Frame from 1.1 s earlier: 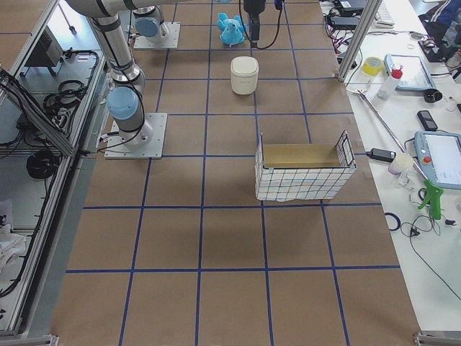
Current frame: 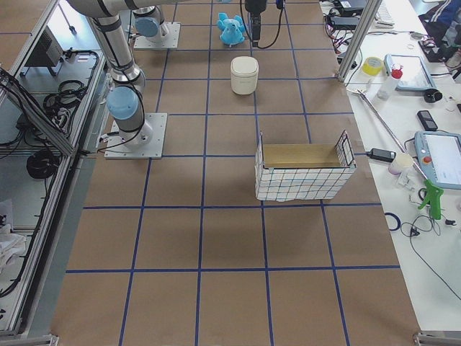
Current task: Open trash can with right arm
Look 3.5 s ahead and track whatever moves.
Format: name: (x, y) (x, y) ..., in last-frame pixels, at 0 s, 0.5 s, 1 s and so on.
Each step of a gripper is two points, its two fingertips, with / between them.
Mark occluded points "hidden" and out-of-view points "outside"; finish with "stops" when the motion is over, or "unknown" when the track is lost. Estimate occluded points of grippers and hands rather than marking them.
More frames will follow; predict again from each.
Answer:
cream trash can lid: (244, 65) (244, 65) (244, 65) (244, 65) (244, 62) (245, 57) (245, 54) (245, 52)
black robot gripper: (255, 47)/(255, 45) (250, 47)/(250, 46) (246, 51)/(246, 50) (243, 65)/(243, 63) (242, 67)/(242, 65) (244, 59)/(244, 58) (250, 51)/(250, 50) (254, 46)/(254, 45)

